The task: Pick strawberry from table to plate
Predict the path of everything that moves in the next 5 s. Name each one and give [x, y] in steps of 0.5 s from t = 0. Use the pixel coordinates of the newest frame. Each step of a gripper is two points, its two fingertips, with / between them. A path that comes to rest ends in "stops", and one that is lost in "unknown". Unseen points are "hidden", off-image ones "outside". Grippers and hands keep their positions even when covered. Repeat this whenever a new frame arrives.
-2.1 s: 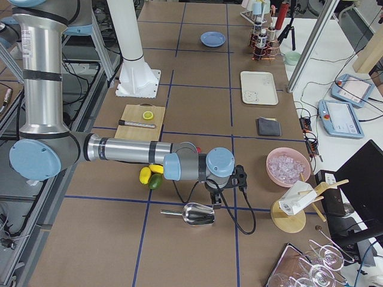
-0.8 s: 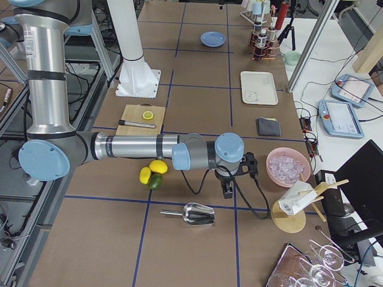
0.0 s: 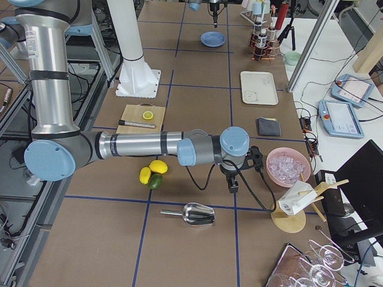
blue plate: [213, 39] [213, 39] [213, 39] [214, 40] [216, 40] [219, 41] [213, 56] [203, 77] [200, 83] stops
robot's left gripper: [216, 25]/[216, 28] [214, 30]/[214, 34] [213, 32]/[213, 35] [213, 34]/[213, 34] [211, 33]/[211, 33] [217, 29]/[217, 29] [209, 53]/[209, 53] [199, 70]/[199, 70] [196, 72]/[196, 73] [205, 56]/[208, 59] [218, 32]/[221, 36]
robot's right gripper: [226, 167]/[231, 187] [226, 166]/[231, 187] [226, 166]/[231, 187] [226, 166]/[231, 187] [226, 166]/[231, 186] [226, 166]/[231, 186] [226, 166]/[231, 186] [227, 164]/[231, 185] [227, 164]/[231, 184] [226, 155]/[229, 174] [221, 139]/[223, 156]

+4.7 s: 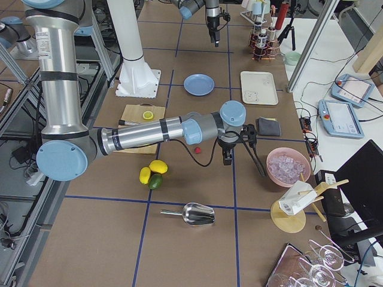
red strawberry: [198, 150] [198, 150] [198, 150] [198, 150] [198, 149] [199, 145] [201, 137] [211, 107] [206, 85] [202, 84] [199, 83]
robot's left gripper: [212, 44]/[215, 48] [221, 24]/[224, 29] [224, 17]/[226, 23] [225, 17]/[226, 22] [225, 17]/[226, 22] [225, 17]/[226, 23] [224, 17]/[226, 23] [223, 17]/[224, 23] [225, 10]/[224, 17] outside/[226, 7] outside/[228, 4]
robot's right gripper: [224, 144]/[226, 163] [216, 138]/[217, 154] [206, 138]/[207, 153] [199, 140]/[200, 154] [196, 144]/[197, 157] [197, 148]/[197, 153] [200, 135]/[201, 140] [210, 102]/[210, 107] [206, 82]/[206, 86] [201, 82]/[201, 85] [198, 83]/[198, 87]

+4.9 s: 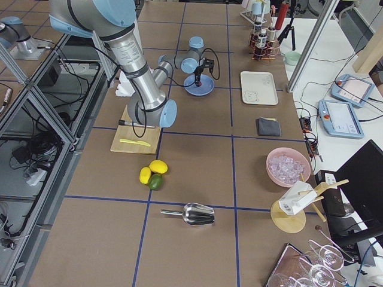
robot's left gripper: outside/[228, 4] outside/[228, 3] outside/[223, 4] [221, 2]/[218, 7] [220, 2]/[217, 7] [220, 1]/[217, 6] [218, 1]/[216, 6] outside outside stops
robot's right gripper: [198, 83]/[198, 86] [199, 78]/[198, 86] [209, 78]/[209, 88] [218, 93]/[222, 104] [216, 130]/[222, 146] [206, 174]/[212, 194] [205, 191]/[211, 212] [206, 190]/[212, 212] [208, 188]/[212, 210] [209, 184]/[213, 206] [210, 183]/[214, 205]

